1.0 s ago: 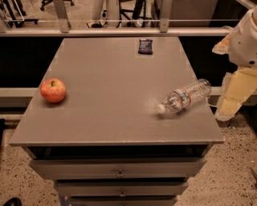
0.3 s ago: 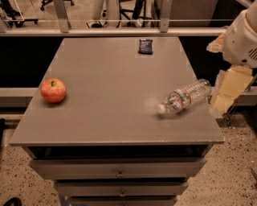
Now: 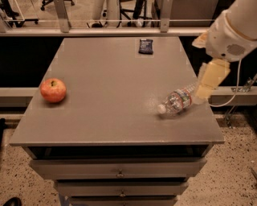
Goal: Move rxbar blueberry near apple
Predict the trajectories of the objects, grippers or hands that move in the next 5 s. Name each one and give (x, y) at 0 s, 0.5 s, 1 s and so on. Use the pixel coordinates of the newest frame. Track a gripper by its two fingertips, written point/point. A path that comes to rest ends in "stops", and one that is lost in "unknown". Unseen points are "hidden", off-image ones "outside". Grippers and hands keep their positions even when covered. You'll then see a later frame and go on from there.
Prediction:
dark blue RXBAR snack bar: (145, 47) (145, 47) (145, 47) (145, 47) (145, 47) (145, 47) (145, 47) (145, 47) (145, 47) (141, 46) (135, 42)
robot gripper with yellow fingers: (197, 101)/(194, 44) (170, 78)/(176, 33) (161, 69)/(170, 28) (149, 65)/(163, 32) (137, 61)/(157, 35) (128, 57)/(152, 38) (126, 54)/(151, 38) (125, 51)/(149, 38) (128, 49)/(144, 40) (132, 46)/(140, 41) (130, 41)/(135, 38)

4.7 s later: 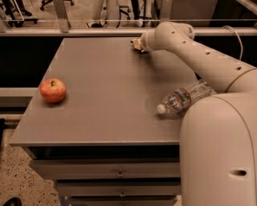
dark blue RXBAR snack bar: (140, 45) (133, 40) (119, 41) (104, 48) (100, 60) (99, 67) (95, 74) (90, 80) (85, 85) (82, 90) (84, 95)
robot gripper with yellow fingers: (134, 45)/(139, 41) (127, 40)/(133, 36) (114, 41)/(120, 36) (100, 49)/(105, 41) (96, 62)/(99, 53) (94, 70)/(97, 61) (91, 77)/(93, 67) (86, 84)/(87, 73) (80, 89)/(81, 77) (79, 94)/(77, 78) (82, 103)/(76, 72)

